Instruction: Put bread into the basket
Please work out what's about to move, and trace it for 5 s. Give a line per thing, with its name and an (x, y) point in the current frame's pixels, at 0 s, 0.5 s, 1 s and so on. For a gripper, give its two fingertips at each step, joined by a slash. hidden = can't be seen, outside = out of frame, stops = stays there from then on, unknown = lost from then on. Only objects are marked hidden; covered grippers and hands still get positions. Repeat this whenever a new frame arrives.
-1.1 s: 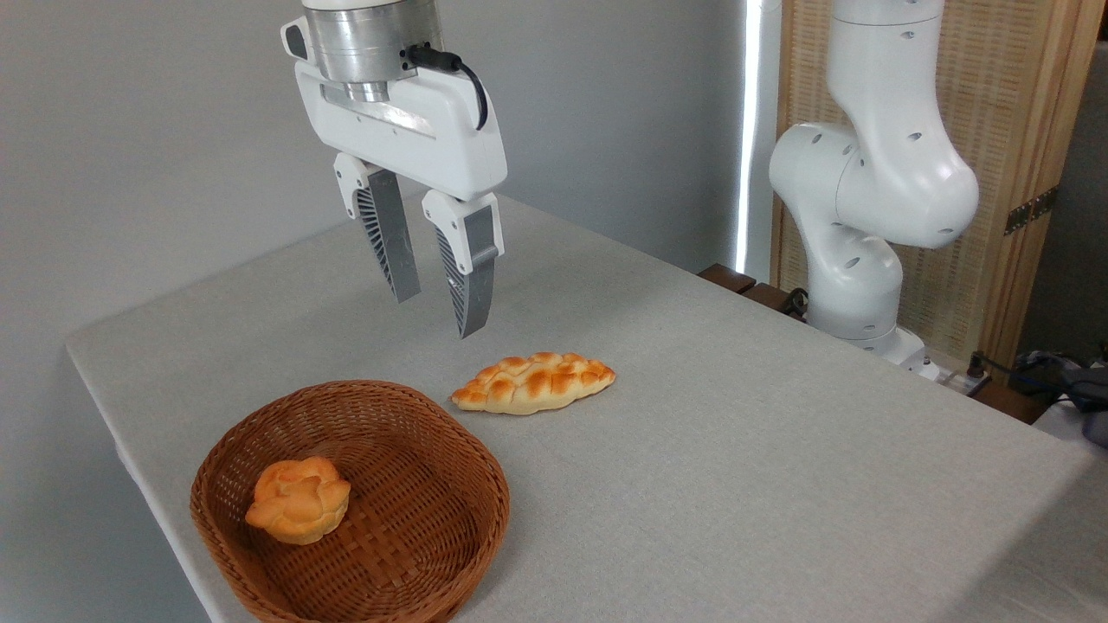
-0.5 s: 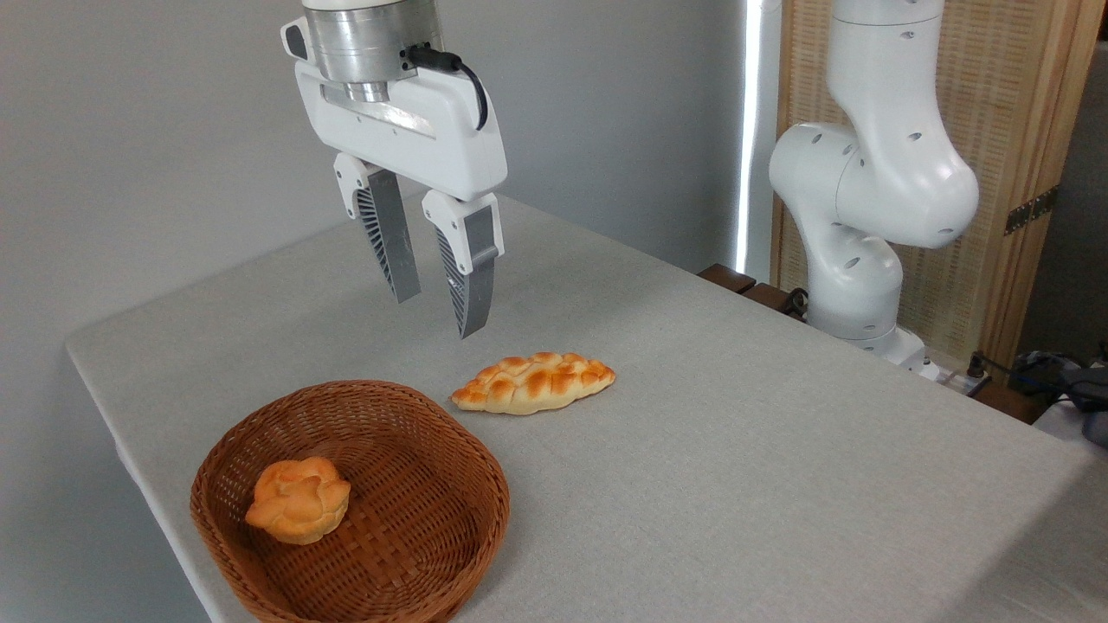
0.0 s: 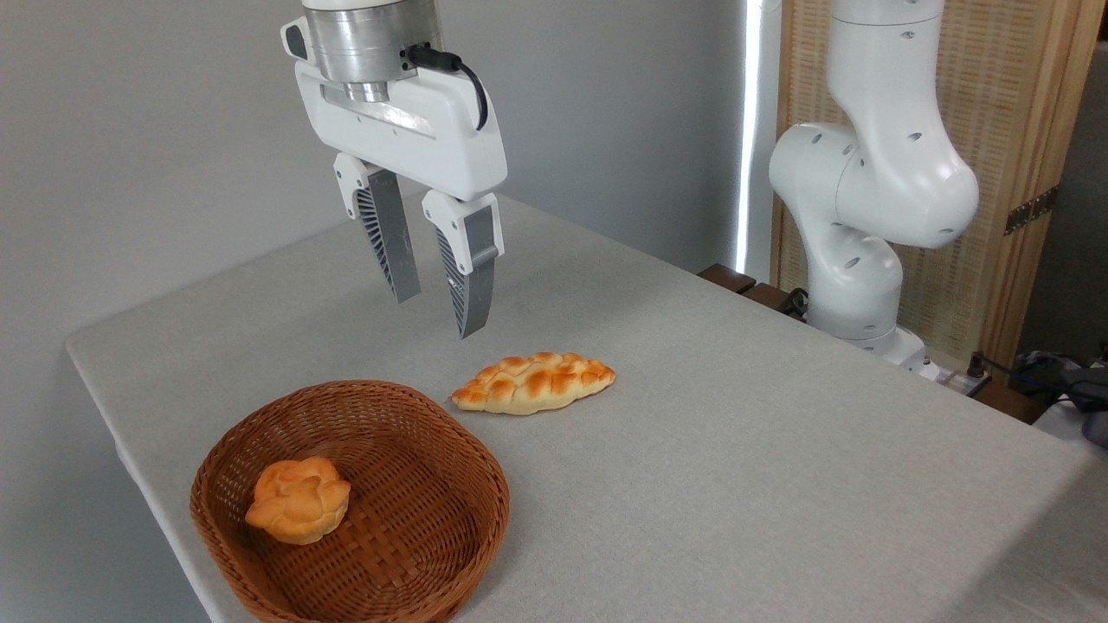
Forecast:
long braided bread loaf: (533, 382) (533, 382) (533, 382) (533, 382) (533, 382) (533, 382) (533, 382) (533, 382) (533, 384) (534, 384) (519, 358)
white gripper with gray fingers: (409, 298)/(473, 332) (413, 295)/(475, 328) (451, 284)/(500, 320) (482, 299)/(516, 337) (498, 327)/(525, 364) (513, 346)/(538, 383) (519, 357)/(545, 393) (523, 367)/(549, 402) (525, 372)/(548, 399) (530, 377)/(546, 394) (519, 352)/(530, 365)

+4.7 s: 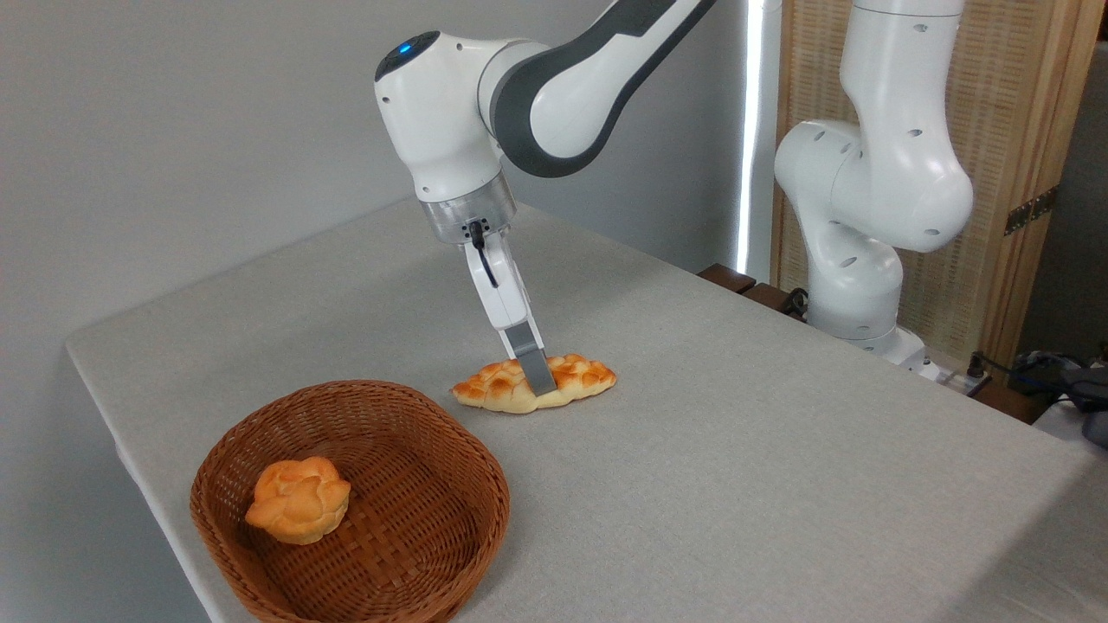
long braided bread loaf: (535, 384) (509, 341) (430, 361) (352, 440) (350, 489) (369, 490) (377, 533) (379, 543) stops
white gripper with gray fingers: (533, 379)/(545, 393) (509, 334)/(519, 346) (439, 346)/(458, 361) (364, 420)/(390, 436) (360, 467)/(389, 485) (379, 466)/(408, 488) (369, 454)/(416, 494) (360, 358)/(423, 395) (374, 306)/(438, 341) (379, 295)/(444, 331) (376, 292)/(442, 327)

